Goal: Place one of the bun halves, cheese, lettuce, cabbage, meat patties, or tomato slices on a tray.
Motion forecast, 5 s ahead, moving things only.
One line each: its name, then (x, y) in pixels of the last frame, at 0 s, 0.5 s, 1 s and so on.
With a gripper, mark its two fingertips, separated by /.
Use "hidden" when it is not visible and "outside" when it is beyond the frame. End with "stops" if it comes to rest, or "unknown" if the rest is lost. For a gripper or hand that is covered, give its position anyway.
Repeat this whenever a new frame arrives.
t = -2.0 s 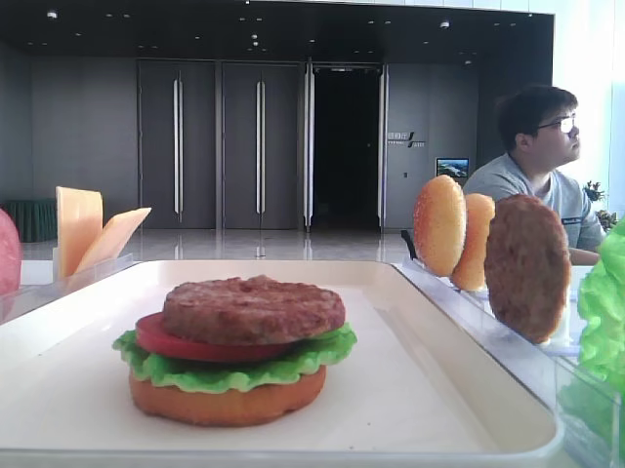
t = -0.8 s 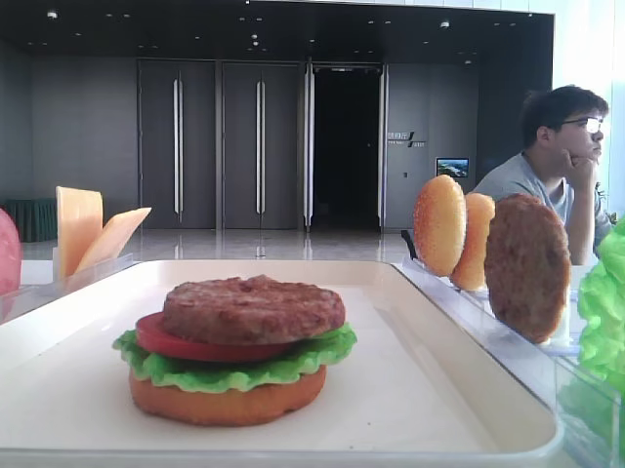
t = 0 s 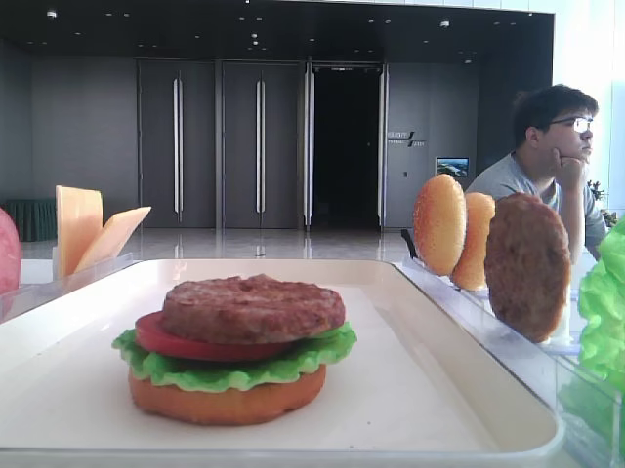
yellow cheese slice: (107, 248) (107, 248) (107, 248) (107, 248) (107, 248) (107, 247) (107, 247) (106, 247) (105, 237) (129, 193) (146, 135)
black two-finger gripper: outside outside (91, 140)/(129, 141) (94, 157)/(134, 159) (100, 185)/(142, 187) (96, 201)/(134, 205) (93, 217)/(127, 222) (89, 233)/(119, 239) (101, 202)/(113, 207) (120, 155)/(131, 160) (132, 97)/(144, 101)

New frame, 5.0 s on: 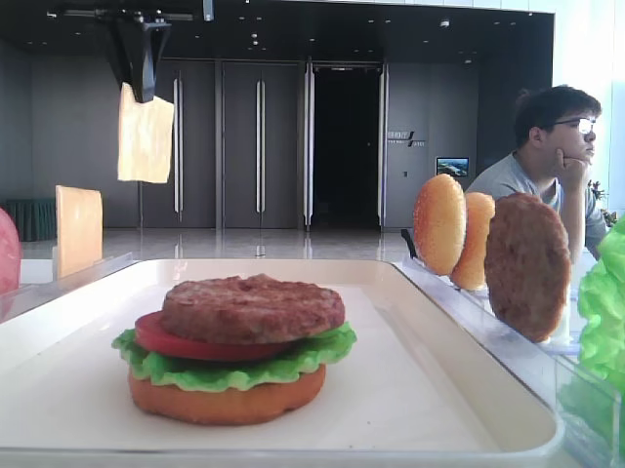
yellow cheese slice: (146, 135) (114, 44) hidden hidden hidden (229, 77) (200, 170) (206, 236) (227, 231) (235, 246) (234, 266)
black two-finger gripper: (132, 97)/(144, 101) outside outside outside outside (155, 31)/(178, 18) (118, 124)/(145, 103) (117, 189)/(148, 172) (146, 186)/(177, 170) (154, 205)/(183, 190) (148, 229)/(184, 208)

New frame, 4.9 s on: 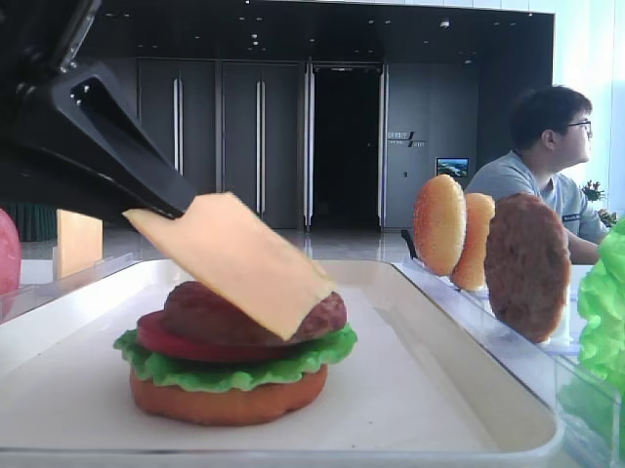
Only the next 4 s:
yellow cheese slice: (236, 261) (221, 289) stops
black two-finger gripper: (152, 223)/(183, 211) (126, 260)/(194, 193) (92, 121)/(159, 54) outside outside outside outside outside outside

